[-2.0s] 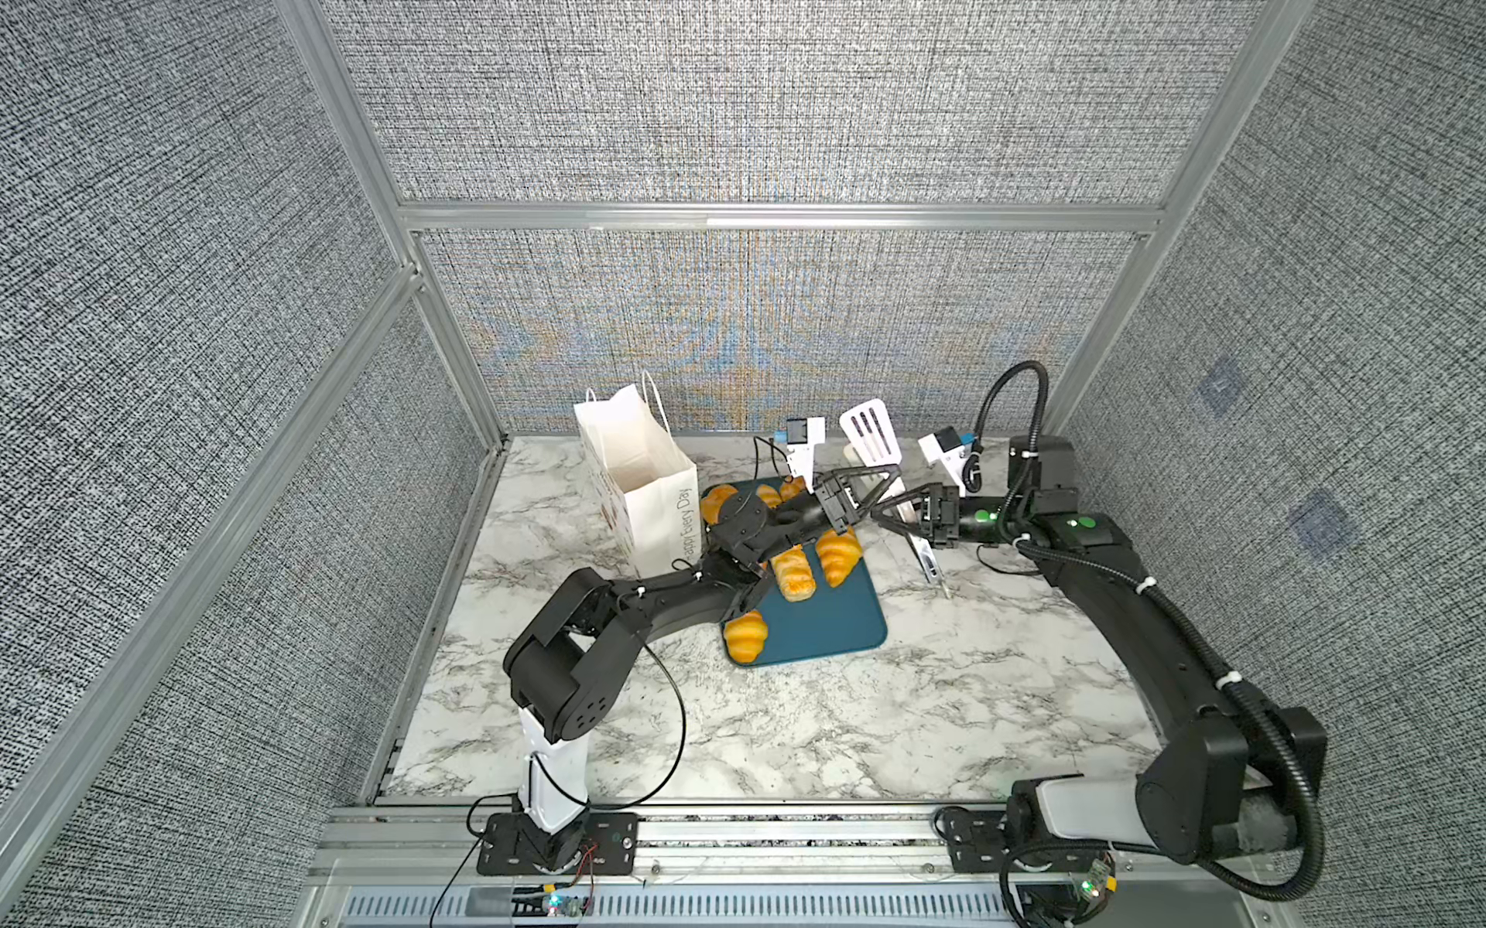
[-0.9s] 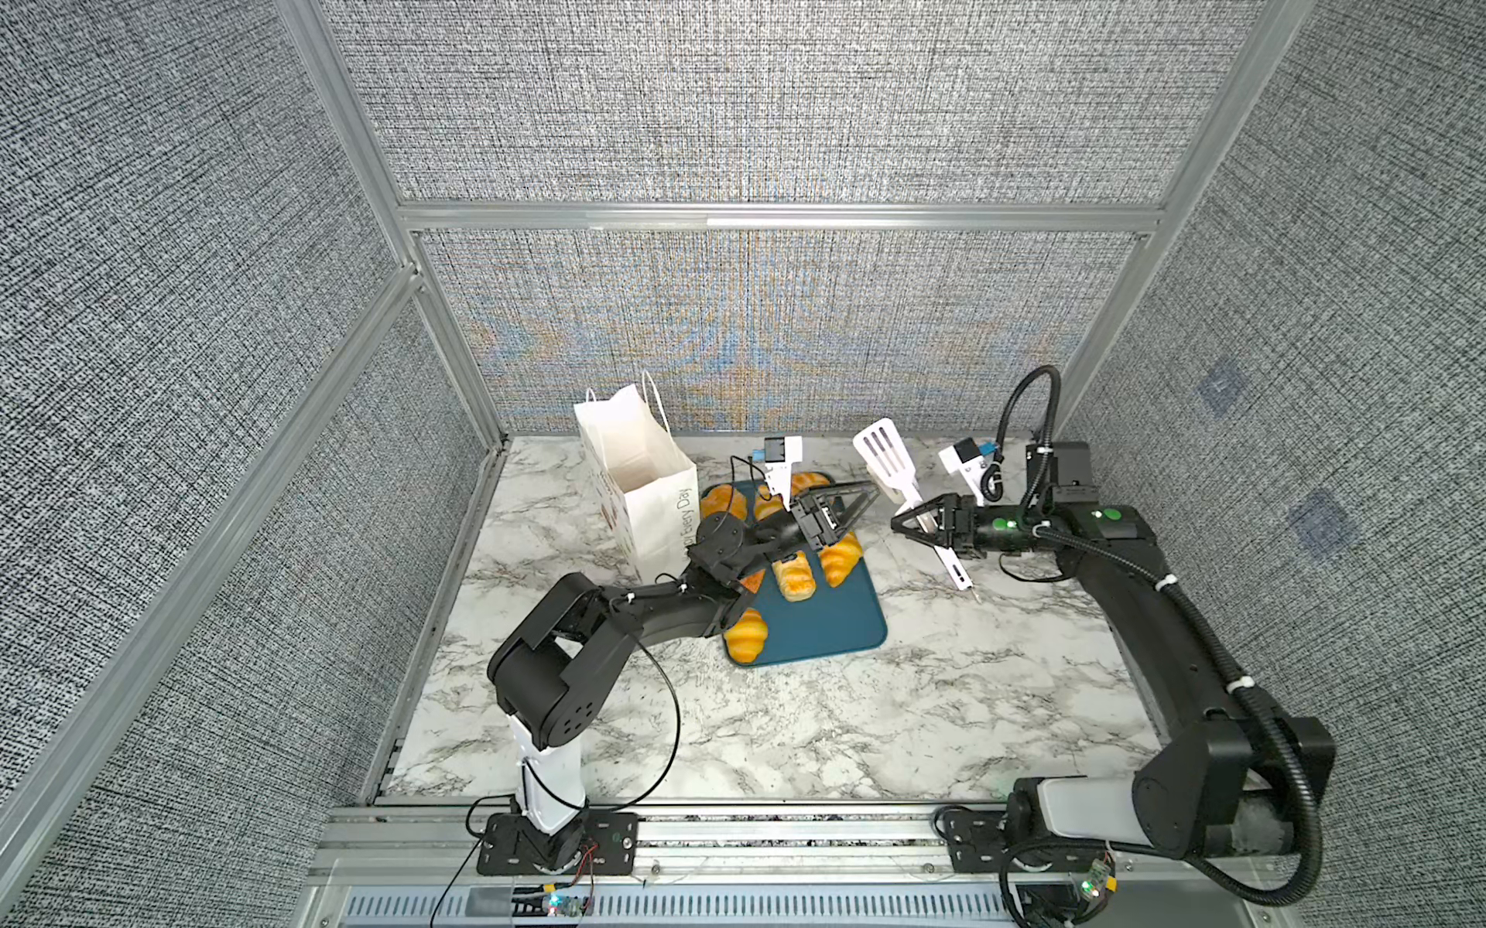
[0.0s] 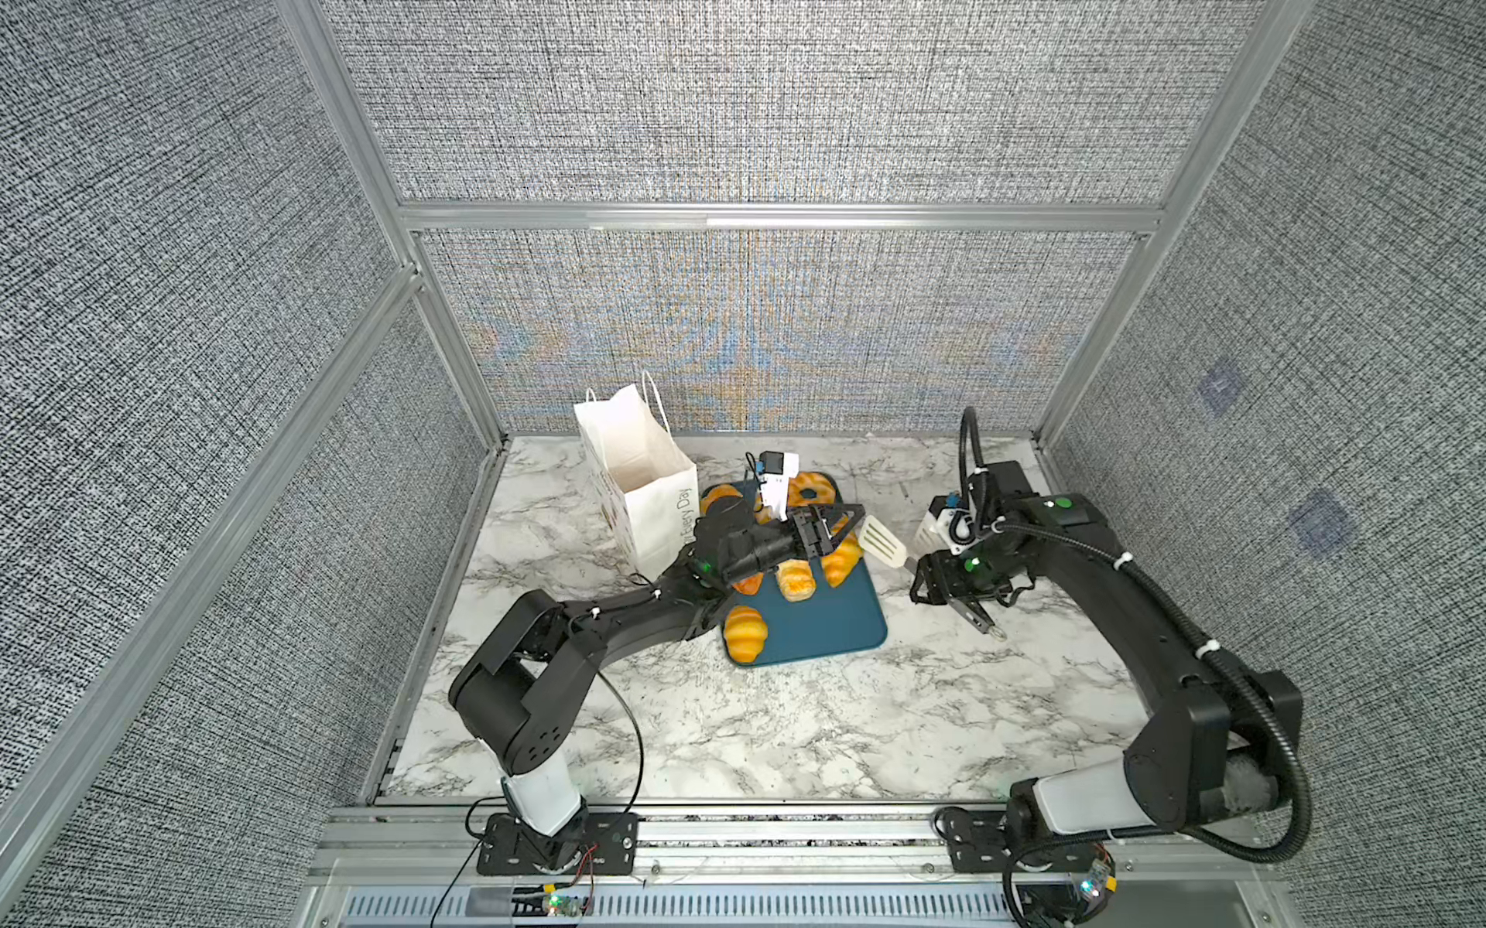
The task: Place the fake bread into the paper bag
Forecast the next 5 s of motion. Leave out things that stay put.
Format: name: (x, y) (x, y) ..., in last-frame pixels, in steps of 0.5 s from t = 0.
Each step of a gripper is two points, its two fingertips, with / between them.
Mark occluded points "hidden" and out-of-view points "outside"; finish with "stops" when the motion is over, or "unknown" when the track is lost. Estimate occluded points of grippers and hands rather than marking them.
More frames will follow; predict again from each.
white slotted tongs: (926, 571) (896, 601) (833, 638) (799, 641) (778, 638) (785, 640) (806, 640) (815, 611) (817, 572) (794, 518) (757, 485)
round striped bun: (745, 633) (745, 633) (745, 633) (745, 633) (745, 633) (750, 629) (762, 633) (762, 603) (754, 557) (723, 490) (676, 448)
left gripper: (843, 506)/(857, 522) (810, 515)/(817, 545) (741, 531)/(745, 568) (678, 561)/(688, 605) (641, 582)/(653, 631) (627, 589)/(639, 640) (627, 589)/(639, 640) (623, 579)/(635, 629) (619, 566)/(632, 613) stops
right gripper: (915, 594)/(933, 575) (887, 617)/(906, 596) (829, 652)/(847, 631) (796, 655)/(813, 635) (773, 652)/(792, 631) (776, 647)/(796, 629) (794, 645)/(815, 626) (807, 619)/(826, 600) (814, 585)/(830, 564) (794, 540)/(810, 519) (754, 512)/(772, 491)

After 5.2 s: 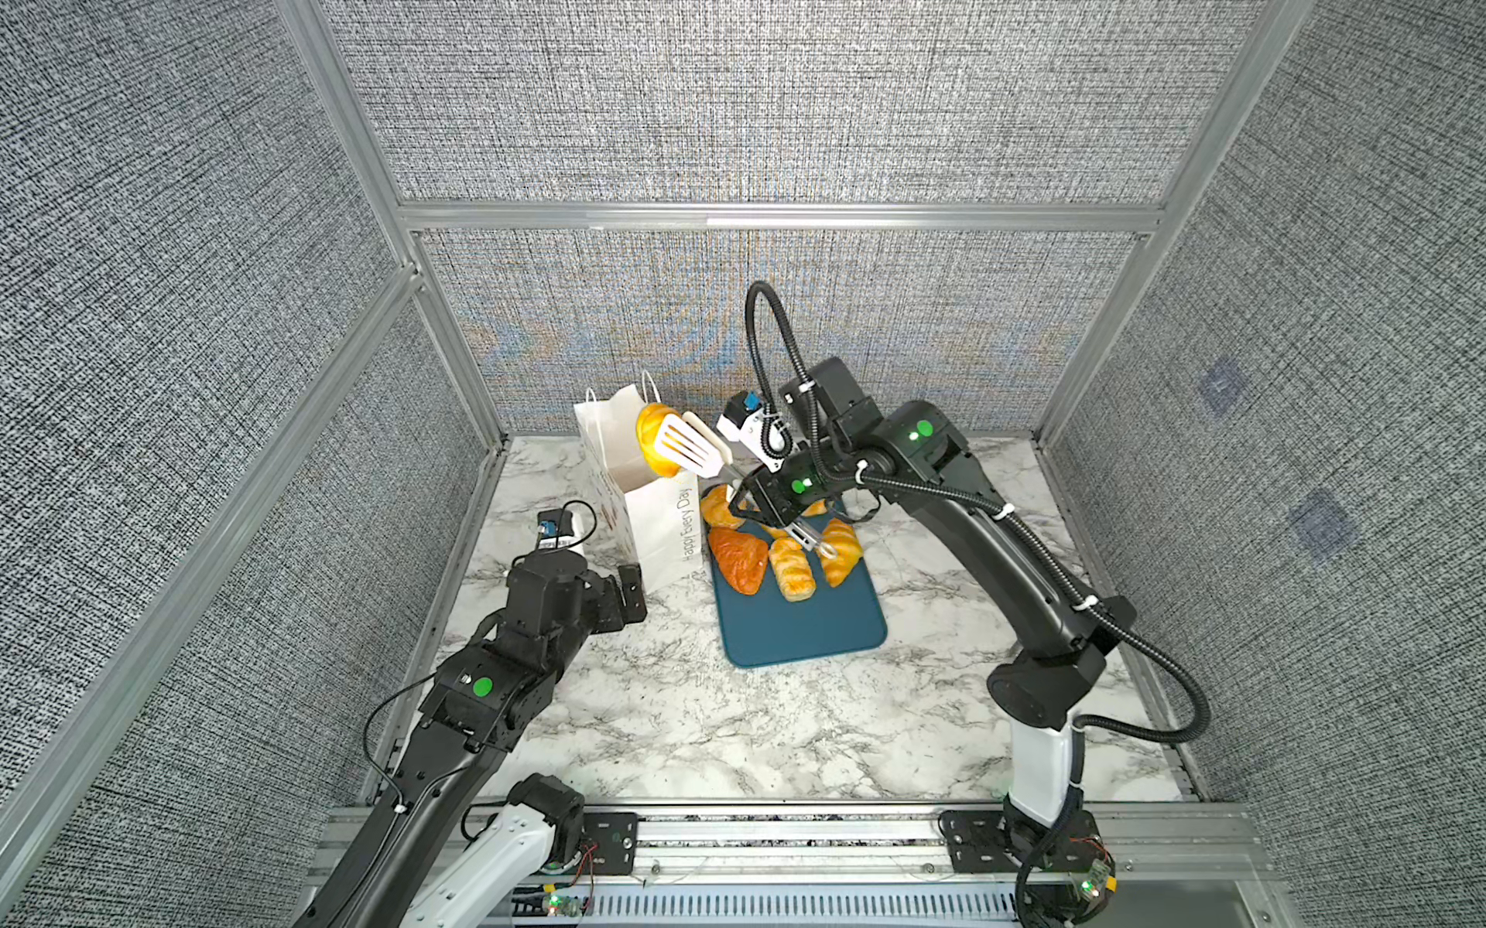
white slotted tongs: (743, 478) (723, 473) (715, 474) (715, 476) (721, 479) (768, 510) (825, 557) (843, 606) (832, 604) stops
left gripper: (632, 568)/(639, 615) (634, 569)/(641, 615) (636, 571)/(641, 620) (637, 574)/(644, 621) (642, 568)/(649, 617) (658, 570)/(660, 618) (695, 579)/(698, 625) (717, 576)/(719, 618) (712, 581)/(714, 625) stops
right gripper: (738, 506)/(757, 485) (719, 498)/(737, 478) (710, 497)/(729, 476) (708, 499)/(729, 478) (711, 504)/(737, 479) (756, 530)/(782, 505) (815, 575)/(841, 553) (827, 619)/(855, 600) (815, 615)/(842, 597) (808, 608)/(832, 592) (814, 602)/(836, 586)

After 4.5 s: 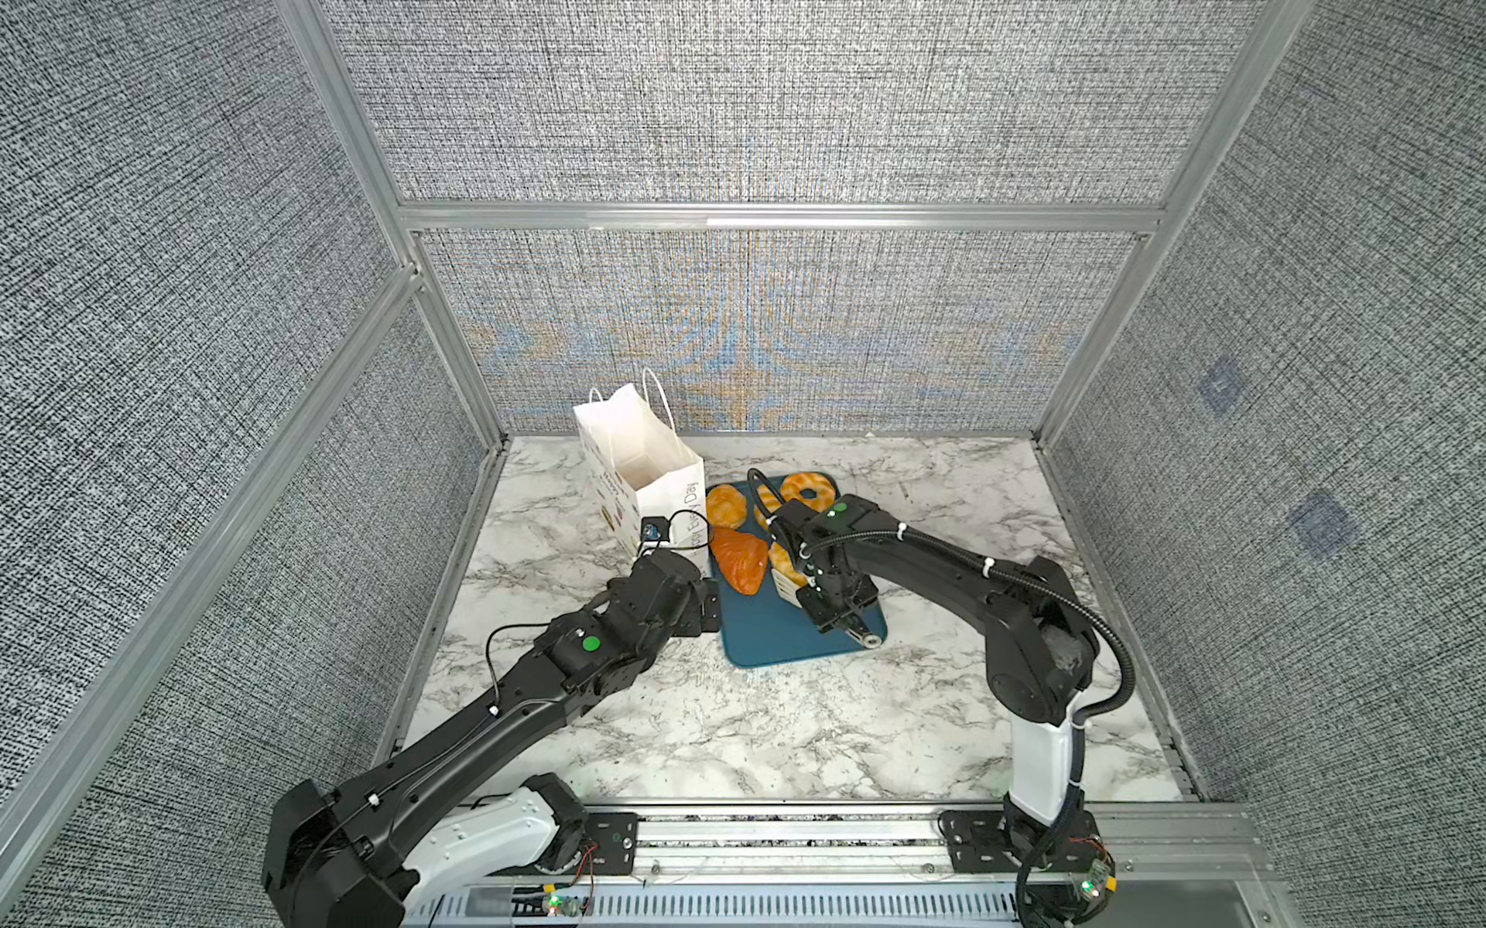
white slotted tongs: (827, 599) (830, 594) (832, 589) (827, 574) (811, 549) (796, 523) (767, 504) (730, 490) (712, 483) stops
pale oblong bread loaf: (792, 568) (791, 560) (790, 551) (778, 525) (755, 491) (731, 457) (700, 435) (662, 422) (648, 418) (652, 420) (646, 483)
left gripper: (710, 582)/(710, 626) (709, 581)/(709, 625) (707, 580)/(707, 624) (700, 567)/(700, 611) (684, 539)/(684, 586) (668, 512)/(668, 560) (651, 502)/(651, 551) (633, 503)/(633, 552) (632, 510)/(632, 559) (633, 518)/(631, 567) (636, 521)/(634, 570)
right gripper: (808, 608)/(831, 592) (815, 602)/(836, 586) (822, 596)/(841, 580) (819, 583)/(837, 567) (805, 563)/(823, 545) (790, 542)/(809, 524) (764, 525)/(782, 507) (729, 511)/(748, 492) (712, 503)/(730, 484) stops

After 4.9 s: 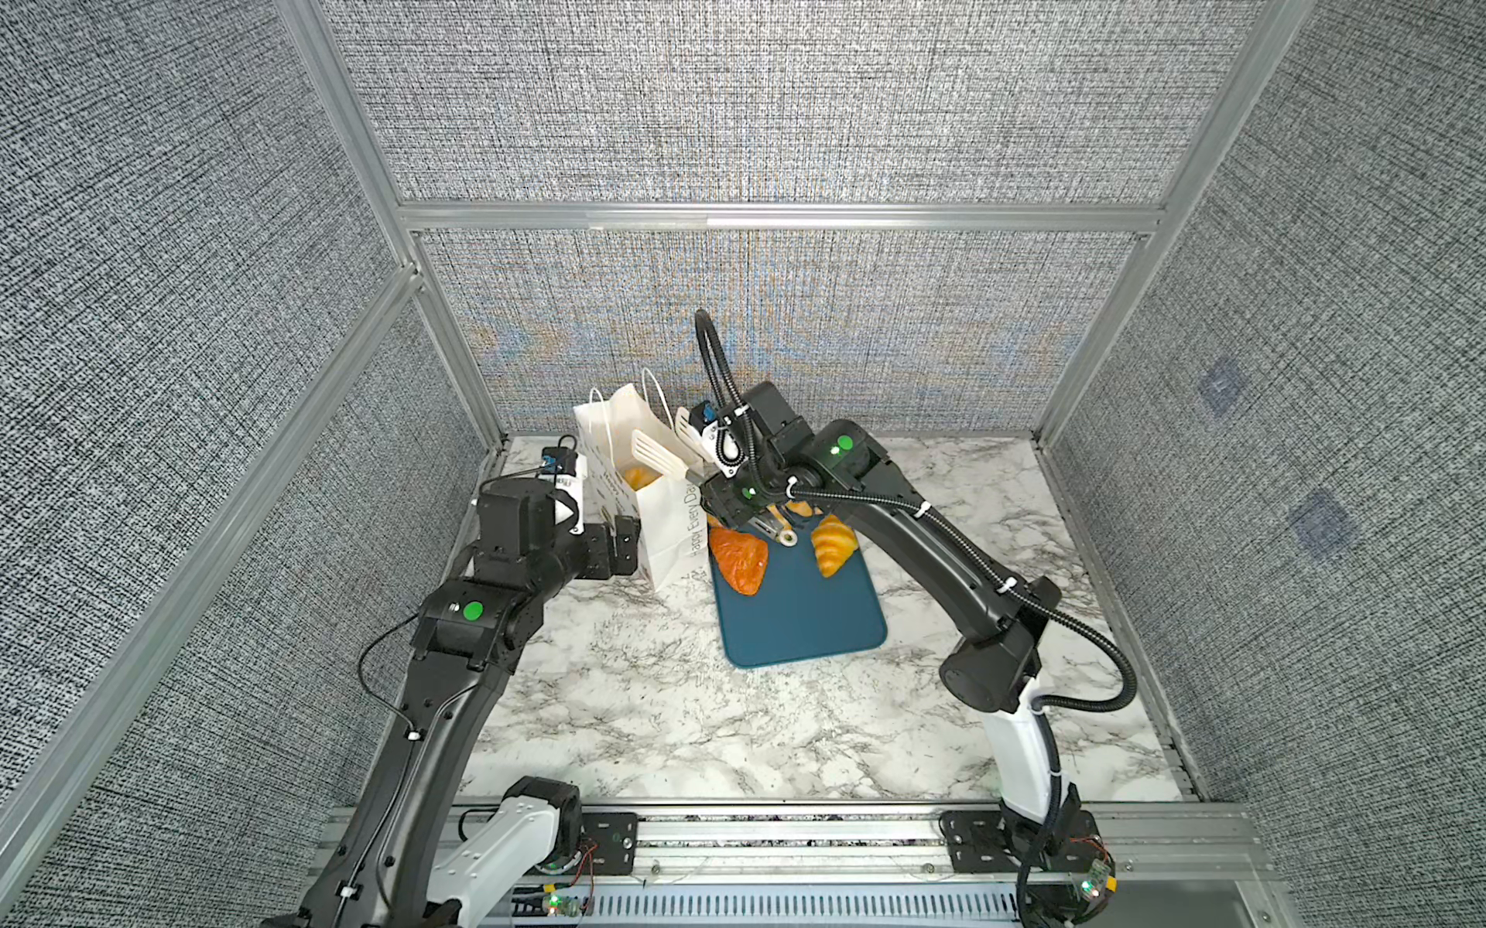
white slotted tongs: (713, 478) (750, 492) (790, 512) (842, 556) (867, 576) (862, 571) (867, 584) (866, 596) (861, 592) (854, 603) (852, 602)
golden croissant: (833, 543) (833, 543) (833, 543) (833, 543) (831, 543) (829, 547) (829, 555) (820, 577) stops
left gripper: (629, 520)/(627, 568) (665, 529)/(660, 579) (700, 539)/(692, 589) (727, 553)/(718, 601) (751, 567)/(742, 611) (759, 570)/(750, 614) (757, 567)/(748, 611) (757, 569)/(750, 611) (756, 575)/(748, 619) (754, 586)/(744, 630) (751, 587)/(742, 632)
right gripper: (703, 499)/(731, 476) (738, 512)/(766, 488) (776, 530)/(804, 508) (828, 570)/(856, 551) (853, 588)/(881, 571) (848, 580)/(873, 563) (853, 590)/(875, 573) (856, 602)/(873, 585) (851, 600)/(868, 581) (841, 612)/(863, 592) (837, 608)/(860, 590)

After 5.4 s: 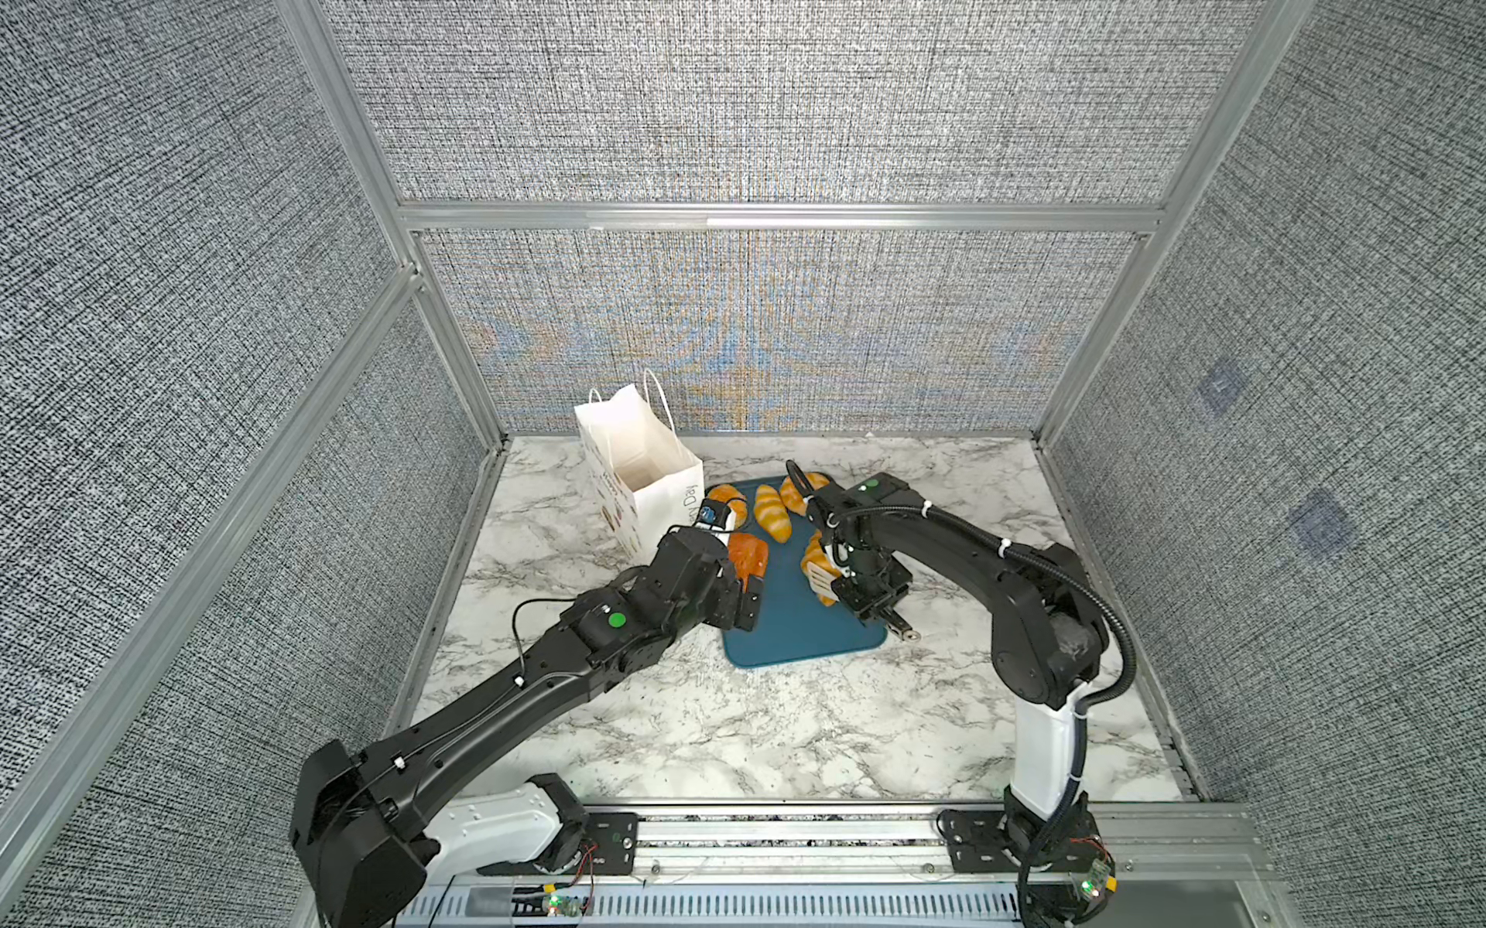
white slotted tongs: (859, 596) (861, 599) (861, 593) (860, 585) (851, 569) (833, 545) (809, 515) (785, 495) (757, 487) (722, 473) (717, 471)
golden croissant: (822, 568) (817, 575) (813, 570) (809, 560) (800, 539) (780, 510) (754, 474) (721, 449) (683, 434) (646, 422) (652, 422)
left gripper: (755, 580)/(748, 624) (762, 578)/(752, 619) (764, 566)/(756, 608) (759, 560)/(750, 606) (753, 551)/(744, 598) (738, 538)/(731, 585) (712, 517)/(707, 568) (686, 499)/(681, 553) (659, 490)/(655, 545) (627, 485)/(625, 534) (632, 487)/(627, 536)
right gripper: (843, 599)/(864, 582) (847, 601)/(866, 585) (849, 597)/(868, 581) (848, 591)/(867, 575) (844, 580)/(862, 561) (831, 561)/(850, 543) (810, 537)/(828, 518) (787, 519)/(806, 500) (759, 513)/(778, 492) (720, 499)/(741, 478) (713, 496)/(734, 476)

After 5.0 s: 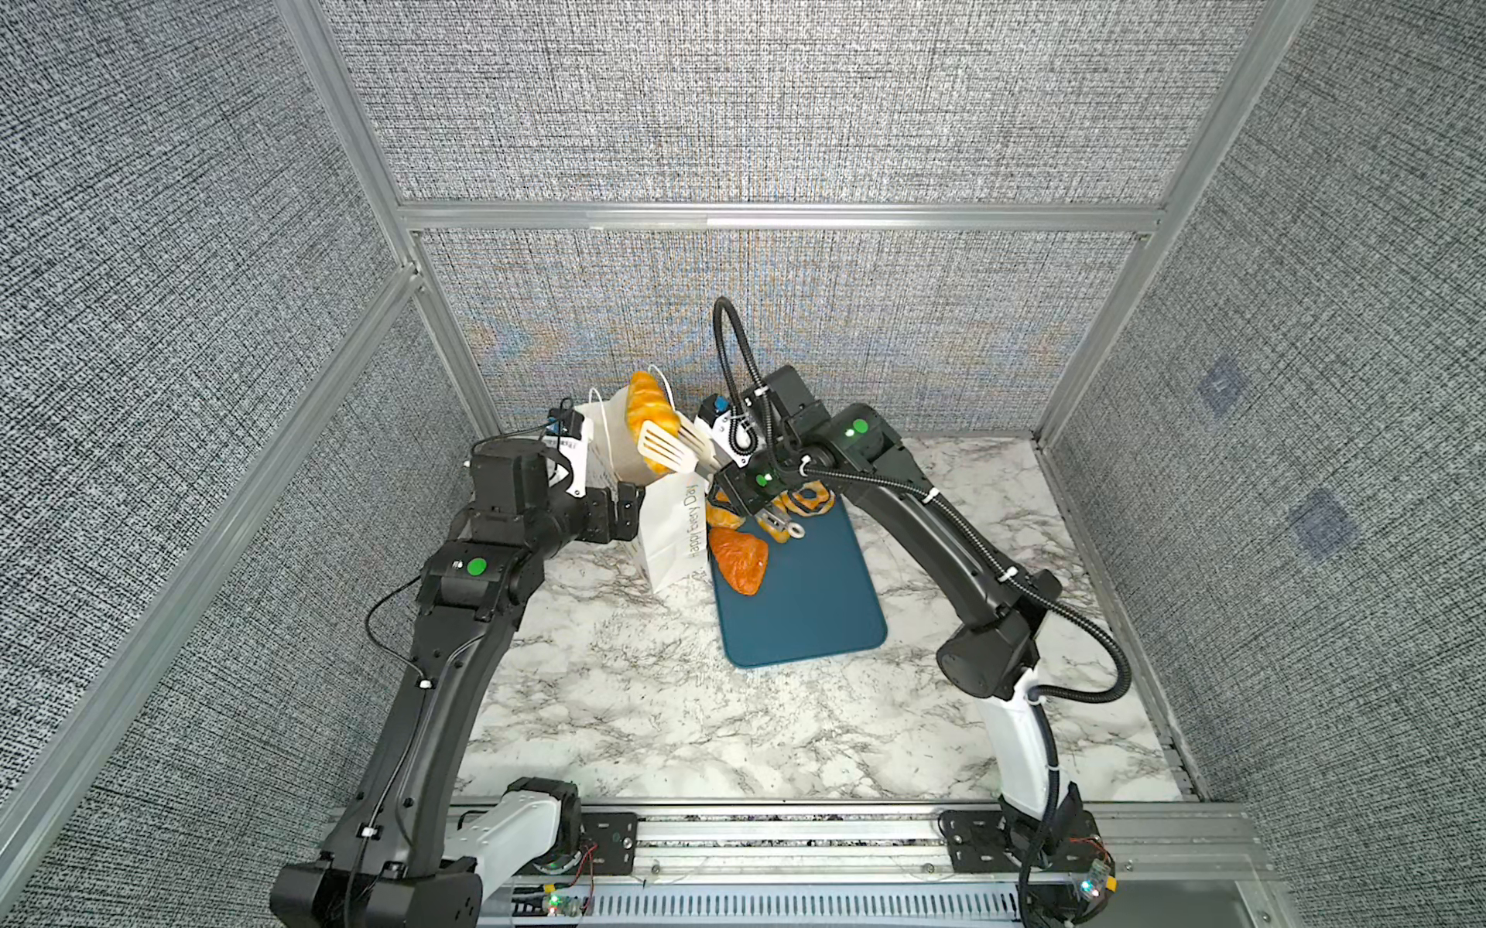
white slotted tongs: (717, 471) (716, 467) (717, 468) (758, 493) (788, 561) (772, 599) (781, 600) (797, 606) (807, 611) (803, 615) (820, 622)
golden croissant: (653, 422) (645, 478) hidden hidden hidden (643, 492) stops
left gripper: (632, 487)/(627, 536) (632, 493)/(625, 542) (635, 500)/(626, 548) (668, 527)/(655, 578) (688, 560)/(677, 608) (690, 580)/(680, 625) (690, 579)/(681, 623) (693, 585)/(683, 630) stops
right gripper: (713, 496)/(734, 476) (707, 493)/(734, 470) (708, 494)/(736, 470) (747, 516)/(775, 491) (775, 577)/(803, 554) (753, 610)/(783, 589) (760, 609)/(790, 590) (777, 614)/(804, 596) (788, 618)/(814, 601) (785, 619)/(810, 603) (799, 619)/(824, 606)

